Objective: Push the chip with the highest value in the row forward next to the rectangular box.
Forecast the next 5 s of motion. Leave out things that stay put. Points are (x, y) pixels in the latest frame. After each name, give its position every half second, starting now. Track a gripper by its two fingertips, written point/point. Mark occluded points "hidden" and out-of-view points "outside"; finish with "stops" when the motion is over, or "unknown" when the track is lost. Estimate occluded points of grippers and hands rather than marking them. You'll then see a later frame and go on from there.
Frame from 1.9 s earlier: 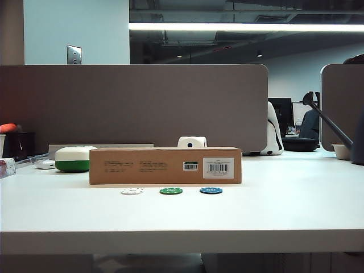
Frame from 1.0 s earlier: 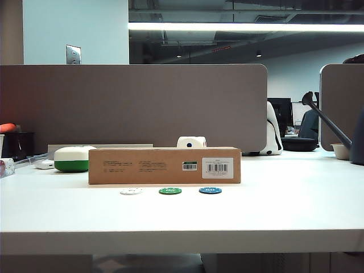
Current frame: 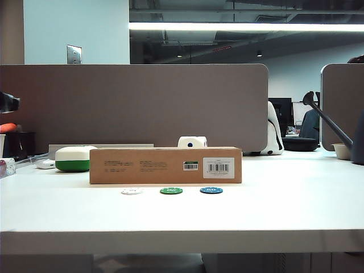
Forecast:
robot's left gripper: (18, 106)/(18, 106) (33, 102)/(33, 102) stops
robot's right gripper: outside (359, 21)/(359, 21) (261, 119)/(261, 119) (221, 189)/(221, 189) (206, 192)/(206, 192) (210, 196)/(210, 196) (205, 196)/(205, 196) (206, 197)/(206, 197) (212, 194)/(212, 194) (211, 192)/(211, 192) (208, 191)/(208, 191)

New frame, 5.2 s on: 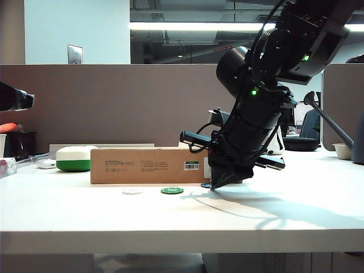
robot's left gripper: (33, 102)/(33, 102) (33, 102)/(33, 102) (33, 102)/(33, 102) (33, 102)/(33, 102) (23, 105)/(23, 105) outside outside outside stops
robot's right gripper: (209, 190)/(209, 190) (212, 188)/(212, 188) (208, 184)/(208, 184) (199, 185)/(199, 185) (231, 143)/(231, 143) (231, 36)/(231, 36) outside outside outside stops

